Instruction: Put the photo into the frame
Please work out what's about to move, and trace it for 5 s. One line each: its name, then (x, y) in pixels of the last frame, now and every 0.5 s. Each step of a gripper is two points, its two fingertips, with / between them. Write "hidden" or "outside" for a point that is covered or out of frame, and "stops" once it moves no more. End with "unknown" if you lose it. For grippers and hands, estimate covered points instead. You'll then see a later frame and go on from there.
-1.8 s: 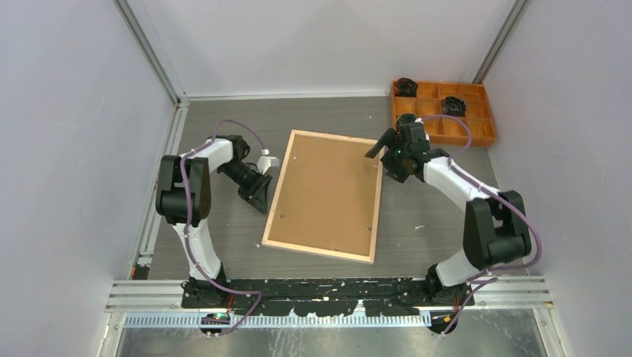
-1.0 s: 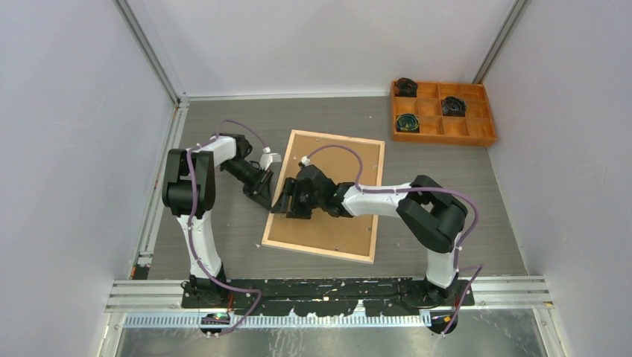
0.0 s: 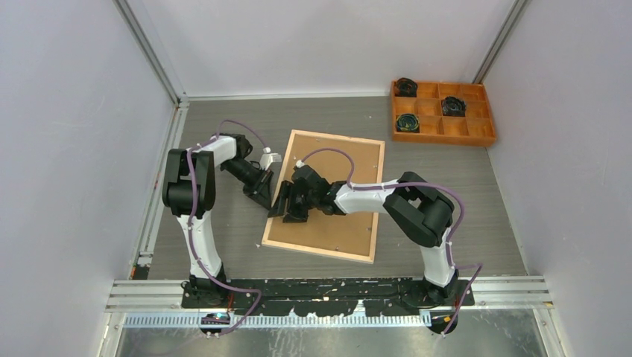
robot's left gripper: (270, 208)/(271, 208) (270, 208)/(271, 208) (270, 208)/(271, 208) (271, 208)/(272, 208) (271, 208)/(272, 208) (271, 208)/(272, 208) (270, 205)/(271, 205) (276, 179)/(279, 178) stops
robot's right gripper: (270, 216)/(283, 220) (270, 213)/(284, 216) (269, 210)/(282, 213) (266, 210)/(279, 213) (268, 207)/(280, 210) (268, 213)/(282, 216) (282, 196)/(297, 202) (304, 151)/(317, 159) (295, 149)/(305, 156) (286, 152)/(295, 159) (284, 152)/(292, 158)

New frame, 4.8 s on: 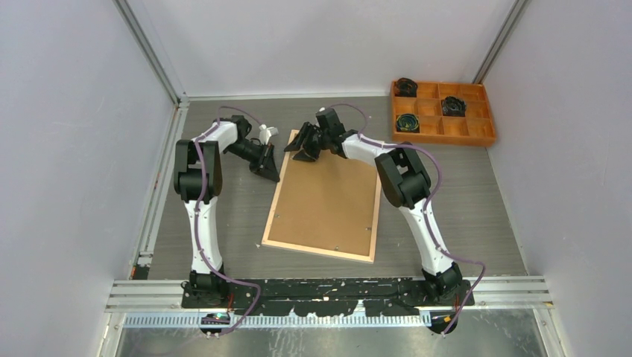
robot's left gripper: (279, 180)/(281, 180) (279, 180)/(280, 180) (277, 183)/(278, 183) (270, 197)/(271, 197) (275, 214)/(276, 215) (300, 242)/(304, 248) (263, 174)/(270, 179) (239, 175)/(245, 176) (252, 191)/(257, 193) (258, 208)/(262, 210) (263, 203)/(266, 204)
robot's right gripper: (285, 152)/(293, 159) (283, 151)/(291, 158) (303, 147)/(316, 159) (371, 156)/(390, 173) (353, 148)/(371, 164) (316, 132)/(336, 143) (361, 143)/(383, 157) (378, 194)/(399, 211) (381, 192)/(399, 212) (388, 168)/(405, 187) (342, 161)/(357, 173)

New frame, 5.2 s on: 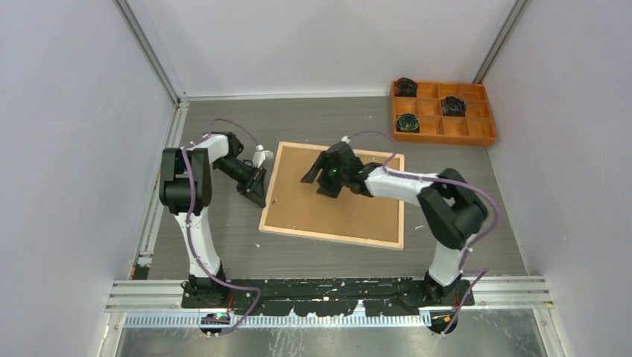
robot's right gripper: (304, 180)/(318, 190) (272, 189)/(282, 197) (269, 194)/(279, 202) (266, 197)/(276, 204) stops

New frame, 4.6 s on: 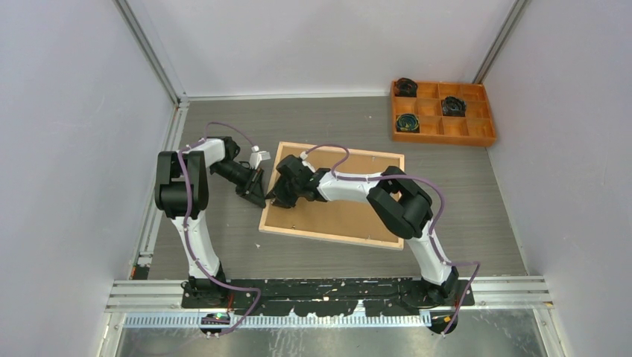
wooden picture frame with photo: (336, 193) (336, 193) (336, 193) (336, 193) (336, 193) (336, 193) (336, 193) (339, 199) (341, 209) stops
robot's left gripper: (265, 206)/(266, 206) (265, 206)/(266, 206) (265, 206)/(266, 206) (265, 206)/(266, 206) (264, 206)/(265, 206) (254, 197)/(262, 202) (248, 206)/(258, 214) (243, 208)/(254, 225) (247, 202)/(252, 233) (268, 190)/(264, 215) (279, 194)/(277, 199)
robot's right gripper: (267, 199)/(273, 204) (267, 198)/(273, 202) (267, 197)/(272, 200) (268, 197)/(272, 200) (270, 187)/(284, 193) (314, 245)/(330, 234) (323, 243)/(334, 230) (324, 237)/(325, 235) (307, 235)/(308, 235) (302, 234)/(302, 234) (300, 227)/(311, 216)

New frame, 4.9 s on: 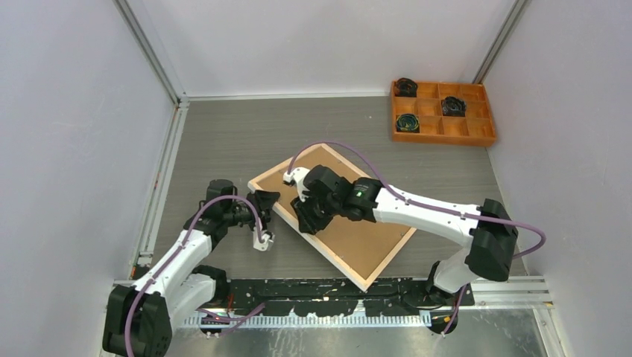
wooden picture frame with photo: (339, 208) (335, 201) (332, 196) (324, 178) (319, 155) (319, 151) (315, 162) (312, 172) stops
robot's left gripper: (279, 196)/(277, 200) (276, 186)/(274, 191) (272, 184)/(271, 190) (264, 153)/(268, 185) (218, 107)/(245, 136) (228, 145)/(248, 165) (226, 177)/(245, 192) (229, 182)/(248, 197) (230, 182)/(250, 194) (219, 178)/(244, 178) (220, 181)/(245, 181)
robot's right gripper: (301, 229)/(306, 224) (311, 233)/(332, 206) (321, 225)/(327, 213) (318, 202)/(322, 195) (315, 131)/(323, 129) (349, 136)/(354, 139) (350, 163)/(353, 166) (350, 177)/(355, 181) (351, 178)/(369, 190) (420, 156)/(446, 171) (442, 174)/(465, 191)

